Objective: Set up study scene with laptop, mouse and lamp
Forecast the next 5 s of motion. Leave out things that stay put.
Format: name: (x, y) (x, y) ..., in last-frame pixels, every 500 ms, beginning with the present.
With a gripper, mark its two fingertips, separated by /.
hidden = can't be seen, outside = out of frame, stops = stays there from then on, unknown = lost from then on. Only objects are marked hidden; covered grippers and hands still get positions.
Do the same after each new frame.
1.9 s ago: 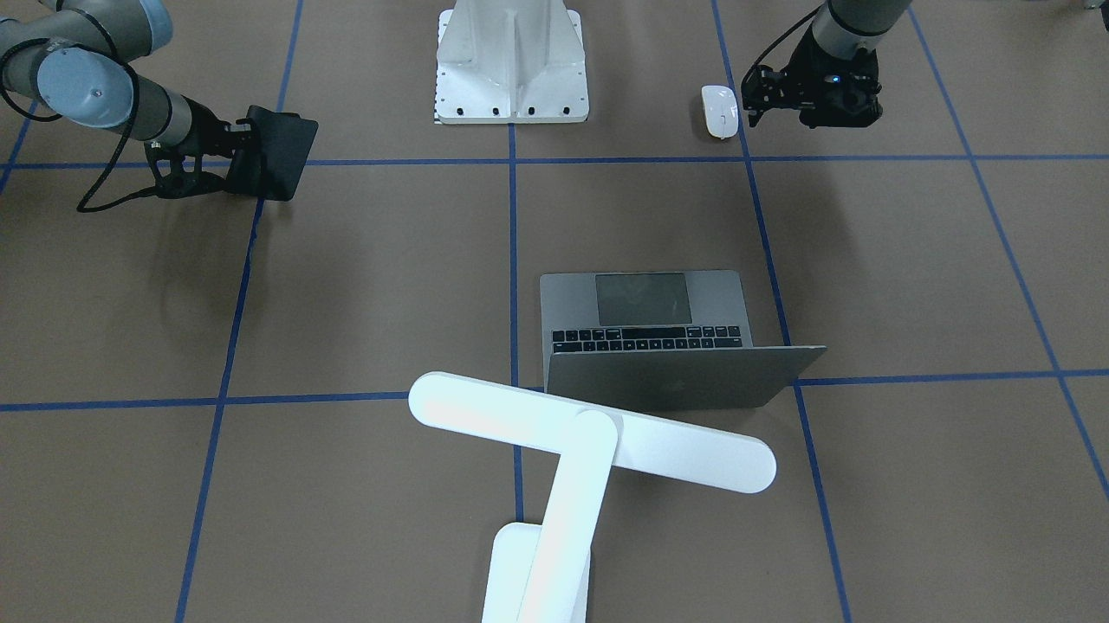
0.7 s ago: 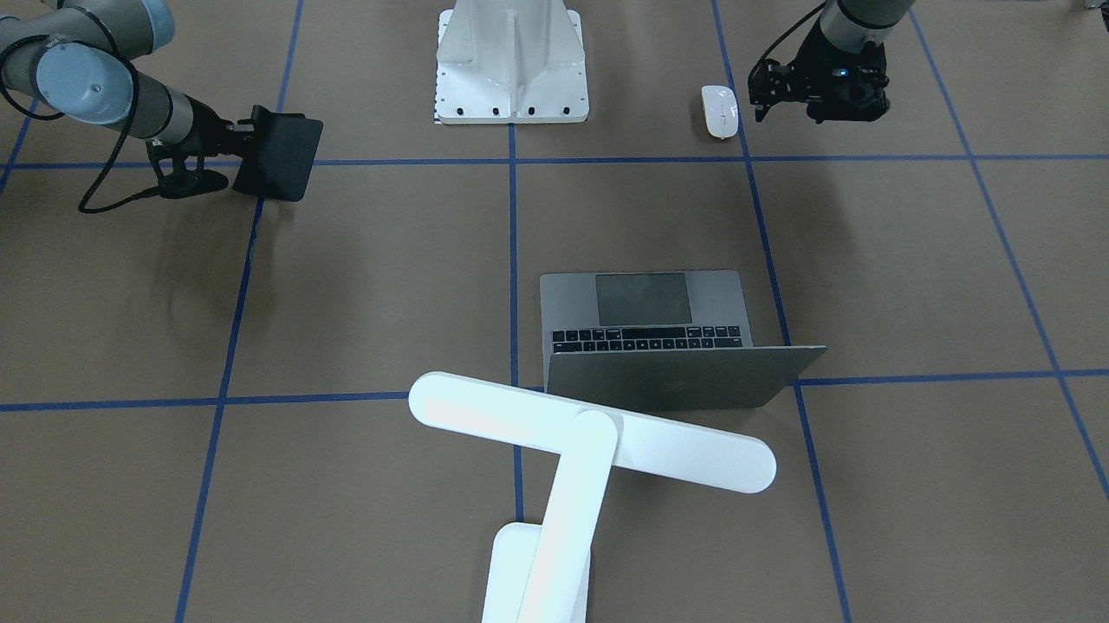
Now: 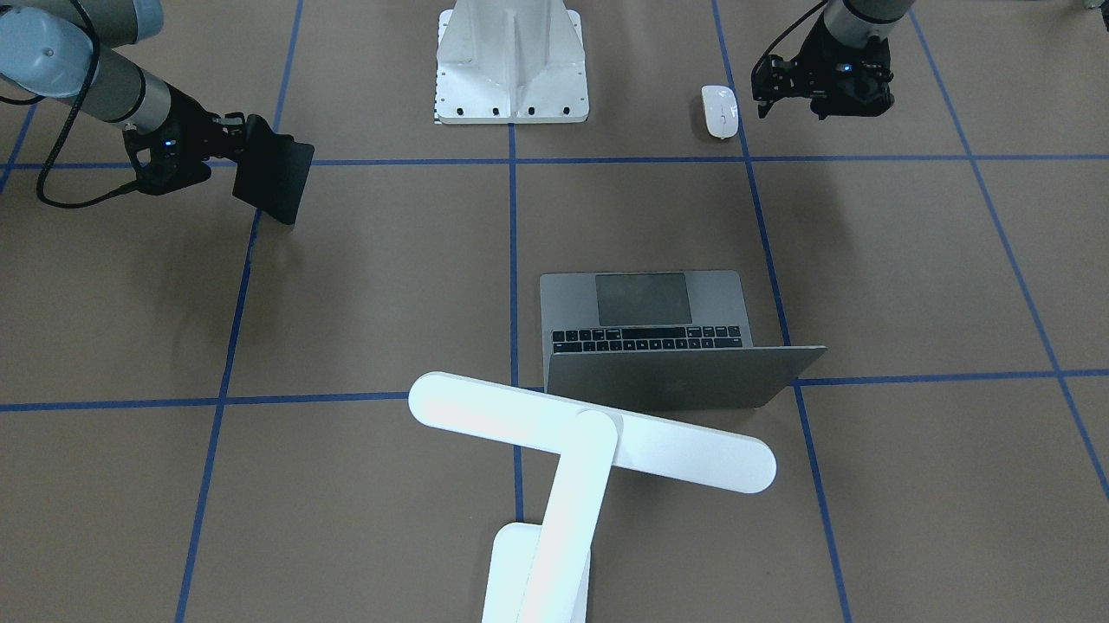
black mouse pad: (272, 171) (286, 185) (300, 198) (326, 219) (377, 256) (399, 273) (405, 281) (404, 283) (410, 298) (418, 318) (426, 338)
robot's left gripper: (817, 115)/(762, 113) (820, 110)/(765, 109) (796, 101)/(744, 106) (787, 96)/(737, 103) (780, 91)/(730, 98) (773, 97)/(723, 104) (767, 102)/(718, 107) (762, 97)/(714, 101) (761, 96)/(713, 100) (756, 95)/(708, 97) (746, 100)/(700, 102)
robot's right gripper: (244, 157)/(242, 157) (247, 156)/(245, 156) (270, 174)/(268, 175) (309, 187)/(306, 188) (364, 227)/(361, 228) (390, 239)/(387, 239) (394, 240)/(391, 241) (394, 241)/(391, 242) (403, 236)/(368, 247) (423, 226)/(341, 254) (409, 231)/(327, 264)

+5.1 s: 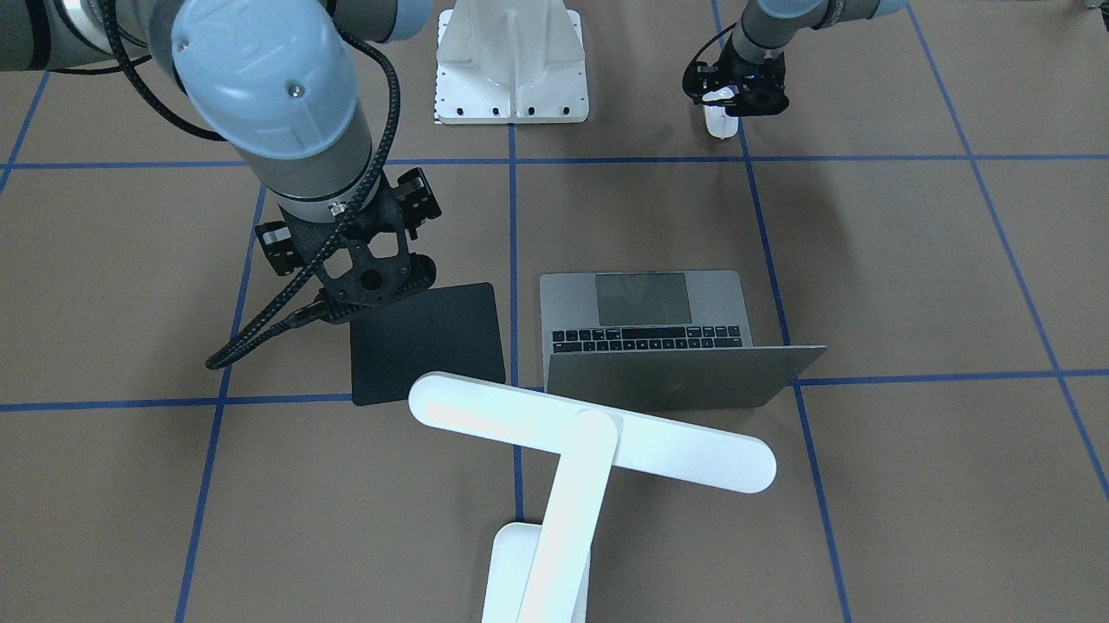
white computer mouse: (719, 111) (719, 111) (719, 111) (719, 111) (719, 111) (719, 111) (719, 111) (719, 111) (723, 115) (727, 119) (712, 132)
robot's left gripper: (745, 98)/(699, 100) (748, 95)/(702, 96) (748, 99)/(703, 98) (745, 98)/(702, 96) (744, 100)/(703, 96) (743, 102)/(702, 99) (740, 104)/(705, 101) (738, 104)/(704, 101) (736, 103)/(704, 101) (742, 108)/(708, 106) (735, 121)/(701, 119)
robot's right gripper: (407, 231)/(325, 264) (403, 231)/(321, 264) (404, 230)/(322, 263) (405, 229)/(323, 262) (405, 228)/(323, 261) (405, 228)/(322, 261) (405, 228)/(322, 261) (404, 228)/(322, 261) (404, 227)/(321, 261) (399, 224)/(317, 258) (384, 215)/(302, 248)

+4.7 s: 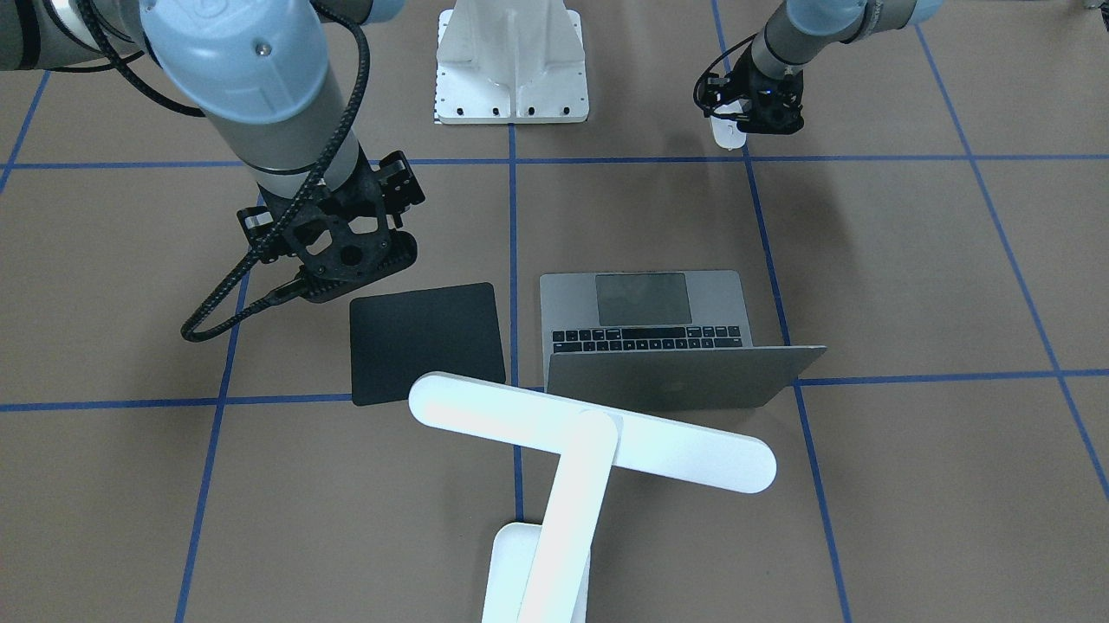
white computer mouse: (728, 123) (699, 139) (671, 156) (640, 186) (600, 220) (550, 244) (501, 268) (475, 292) (456, 317) (448, 330) (446, 337)
robot's left gripper: (743, 113)/(708, 111) (727, 127)/(692, 124) (696, 143)/(658, 140) (661, 171)/(622, 169) (621, 207)/(581, 206) (570, 229)/(529, 228) (523, 251)/(480, 251) (487, 279)/(443, 279) (475, 303)/(431, 304) (475, 311)/(430, 311) (479, 318)/(434, 320)
robot's right gripper: (392, 220)/(310, 254) (375, 210)/(294, 244) (360, 211)/(278, 244) (346, 216)/(261, 248) (343, 216)/(258, 247) (334, 220)/(249, 250) (316, 227)/(228, 256) (305, 231)/(216, 259) stops

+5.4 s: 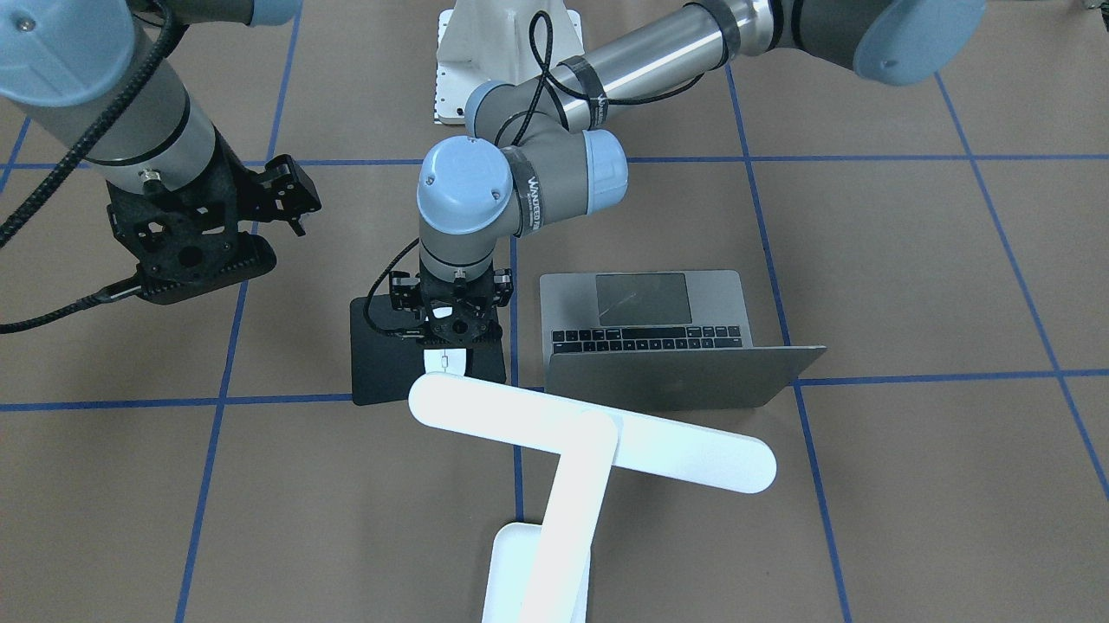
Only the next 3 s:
robot's left gripper: (479, 308)/(428, 309) (582, 237)/(515, 234) (738, 223)/(668, 214) (926, 244)/(850, 231) outside/(1048, 279) outside outside
robot's right gripper: (295, 227)/(205, 256) (246, 225)/(153, 254) (112, 283)/(13, 303) outside outside outside outside

